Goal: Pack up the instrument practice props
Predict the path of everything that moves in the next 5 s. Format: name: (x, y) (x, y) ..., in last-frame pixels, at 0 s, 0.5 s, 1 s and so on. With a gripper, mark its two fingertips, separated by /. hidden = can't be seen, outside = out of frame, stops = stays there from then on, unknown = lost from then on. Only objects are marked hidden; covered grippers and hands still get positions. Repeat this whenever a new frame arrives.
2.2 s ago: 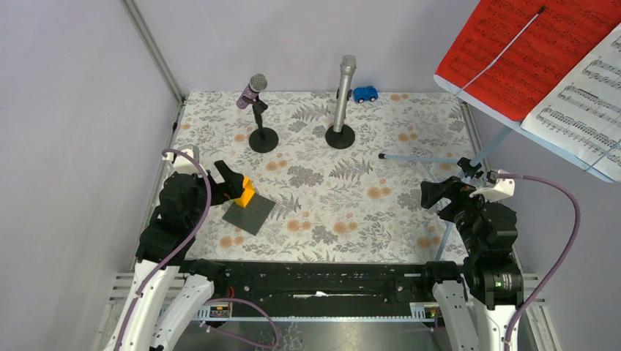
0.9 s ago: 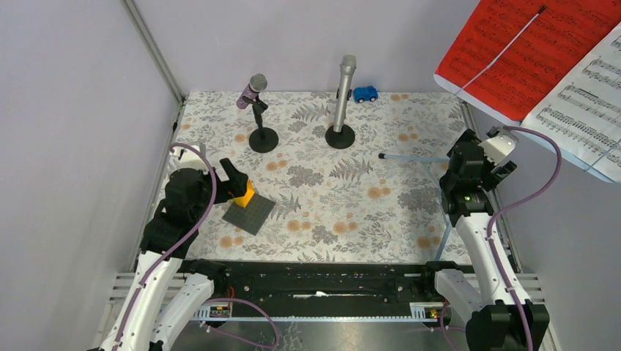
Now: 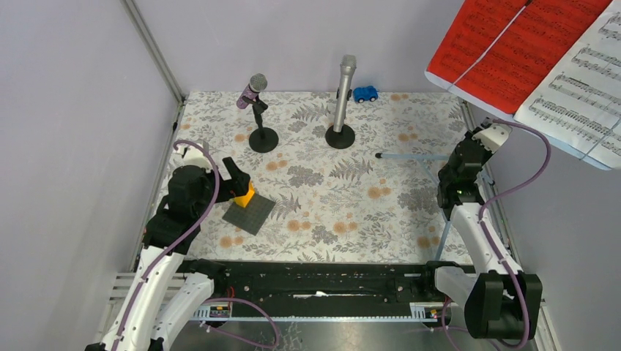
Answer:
light blue music stand: (519, 110) (500, 107) (459, 108) (411, 111) (374, 110) (338, 105) stops
white sheet music: (579, 94) (563, 76) (529, 70) (479, 66) (438, 63) (401, 56) stops
red sheet music: (512, 49) (467, 54) (423, 62) (356, 67) (314, 64) (281, 59) stops
robot's left gripper: (221, 181)/(248, 175) (221, 181)/(248, 175) (221, 181)/(248, 175) (221, 182)/(248, 176) (221, 182)/(248, 176) (220, 182)/(248, 176) (220, 182)/(248, 176) (231, 164)/(256, 164) (273, 163)/(294, 167) (275, 159)/(297, 165) (208, 148)/(229, 155)
robot's right gripper: (483, 138)/(489, 142) (455, 138)/(462, 140) (411, 140)/(417, 141) (366, 147)/(373, 147) (349, 138)/(356, 138) (325, 129)/(331, 129) (320, 135)/(345, 133) (339, 169)/(367, 159) (344, 195)/(369, 190) (359, 194)/(381, 189) (396, 176)/(420, 168)

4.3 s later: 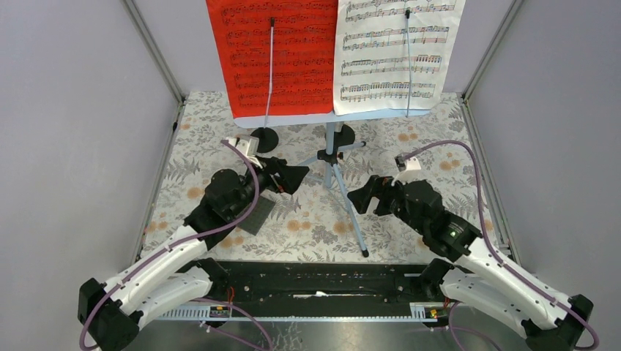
robot's left gripper: (286, 160)/(308, 166) (232, 150)/(255, 155) (222, 115)/(242, 130) (280, 65)/(297, 83) (282, 30)/(296, 51) (324, 35)/(345, 53) (318, 28)/(351, 44) (328, 34)/(362, 52) (349, 47)/(379, 67) (358, 68)/(378, 83) (349, 58)/(358, 63)
robot's right gripper: (349, 193)/(372, 191) (379, 186)/(403, 177) (421, 161)/(448, 155) (424, 158)/(452, 155) (427, 157)/(456, 157) (434, 158)/(463, 159) (436, 162)/(464, 161) (438, 169)/(465, 166) (438, 170)/(465, 166) (438, 167)/(464, 163) (434, 126)/(457, 120)

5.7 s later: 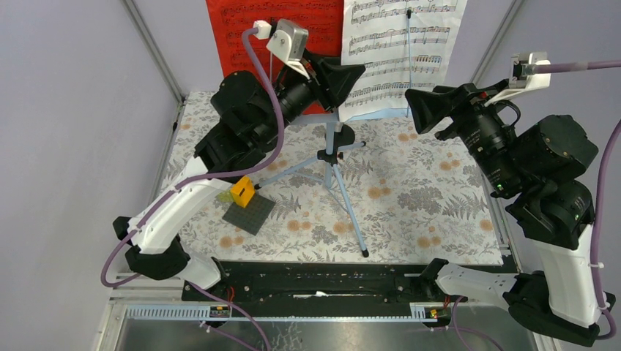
white sheet music: (400, 56) (402, 57) (402, 58) (395, 59) (380, 57) (365, 55) (335, 61) (332, 101) (328, 141) (348, 180) (378, 198)
robot's left gripper: (354, 58)/(363, 64) (362, 62)/(362, 62) (363, 62)/(363, 62) (364, 64)/(364, 64) (364, 64)/(364, 64) (354, 61)/(354, 61) (295, 58)/(295, 58) (272, 96)/(272, 96) (294, 165)/(294, 165) (318, 199)/(318, 199) (365, 217)/(365, 217)
robot's right gripper: (405, 88)/(432, 85) (406, 75)/(433, 73) (396, 63)/(419, 63) (401, 58)/(417, 58) (401, 57)/(406, 57) (410, 62)/(411, 62) (408, 62)/(412, 61) (404, 87)/(437, 81) (420, 139)/(452, 130) (436, 160)/(465, 157) (463, 170)/(490, 172)

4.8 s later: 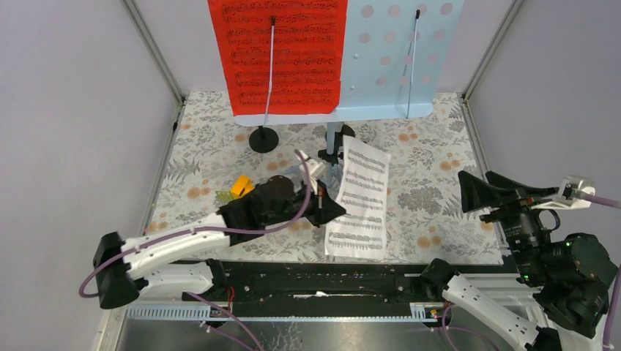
white sheet music: (359, 199) (410, 196) (443, 181) (441, 193) (440, 198) stops
robot's left gripper: (345, 210)/(345, 210) (395, 206)/(395, 206) (426, 185)/(426, 185) (418, 196)/(423, 198) (408, 189)/(430, 196) (406, 191)/(433, 204) (370, 207)/(400, 221) (303, 211)/(332, 219) (307, 161)/(340, 176) (297, 105)/(336, 126) (263, 96)/(302, 111)
robot's right gripper: (460, 168)/(486, 169) (470, 175)/(496, 178) (473, 180)/(498, 182) (471, 183)/(496, 186) (478, 185)/(503, 189) (485, 186)/(512, 193) (458, 180)/(488, 183) (385, 188)/(412, 179) (339, 180)/(363, 169) (329, 160)/(351, 146) (324, 137)/(343, 122)

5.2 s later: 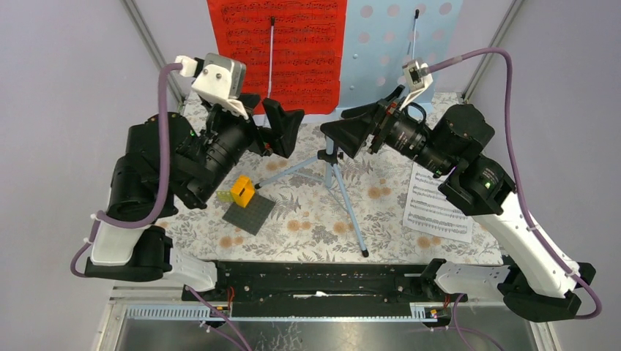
red sheet music: (280, 58) (280, 56) (274, 55) (268, 53) (268, 53) (269, 53) (269, 53) (269, 53) (267, 53) (263, 53) (261, 53)
robot's left gripper: (259, 96)/(301, 110) (269, 87)/(313, 100) (267, 76)/(307, 87) (247, 75)/(286, 87) (251, 73)/(290, 81) (249, 72)/(284, 78) (252, 73)/(287, 80) (255, 74)/(289, 82) stops
robot's right gripper: (321, 125)/(341, 112) (325, 118)/(346, 106) (328, 117)/(349, 104) (326, 119)/(348, 106) (325, 121)/(347, 108) (320, 114)/(342, 103) (313, 89)/(338, 81) (305, 85)/(330, 76) (301, 88)/(320, 81) (293, 81)/(310, 74) (298, 69)/(302, 67)

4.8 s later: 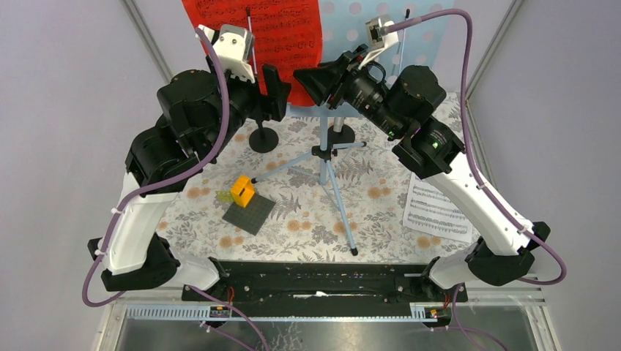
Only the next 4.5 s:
robot's left gripper: (257, 76)/(288, 84) (256, 76)/(281, 81) (253, 71)/(266, 72) stops
robot's right gripper: (295, 71)/(304, 67) (304, 72)/(305, 72) (310, 75)/(311, 75) (305, 78)/(318, 71) (299, 64)/(320, 53) (292, 57)/(308, 48) (285, 59)/(298, 50) (283, 53)/(299, 42) (277, 52)/(292, 41) (273, 46)/(279, 42)

